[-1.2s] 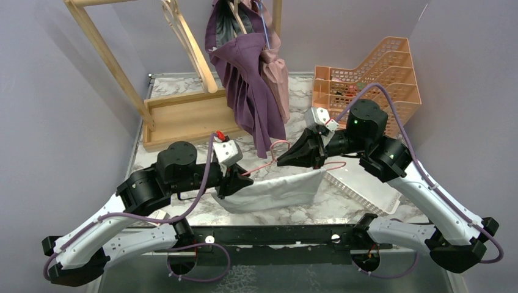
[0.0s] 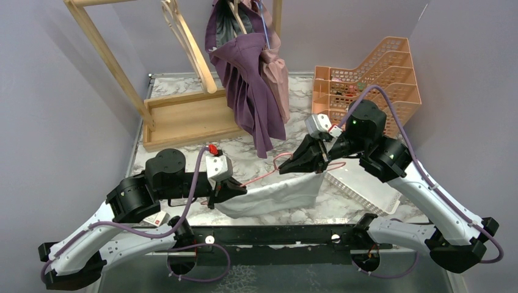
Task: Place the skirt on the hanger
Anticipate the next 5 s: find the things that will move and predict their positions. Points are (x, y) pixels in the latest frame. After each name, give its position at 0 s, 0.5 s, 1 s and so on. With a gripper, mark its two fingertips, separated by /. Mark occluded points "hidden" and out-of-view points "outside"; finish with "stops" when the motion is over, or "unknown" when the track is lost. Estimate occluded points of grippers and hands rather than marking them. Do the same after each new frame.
white skirt: (274, 194) (255, 189) (232, 185) (200, 181) (169, 147) (184, 94) (178, 84) (171, 72) (172, 63) (176, 64) (161, 58)
pink wire hanger: (274, 177) (251, 169) (221, 159) (193, 158) (149, 129) (173, 83) (164, 61) (154, 37) (155, 30) (158, 36) (153, 39)
robot's left gripper: (247, 189)/(247, 189) (224, 169)/(224, 169) (207, 178)/(207, 178) (181, 176)/(181, 176) (148, 151)/(148, 151) (181, 119)/(181, 119) (174, 87)/(174, 87) (157, 53)/(157, 53) (169, 55)/(169, 55) (153, 65)/(176, 61) (161, 126)/(184, 120)
robot's right gripper: (279, 170)/(279, 170) (278, 161)/(278, 140) (271, 118)/(282, 107) (266, 108)/(278, 104) (270, 107)/(282, 104) (274, 120)/(285, 117) (274, 131)/(284, 128) (275, 134)/(285, 131) (276, 134)/(286, 132) (282, 133)/(297, 131) (308, 148)/(330, 149)

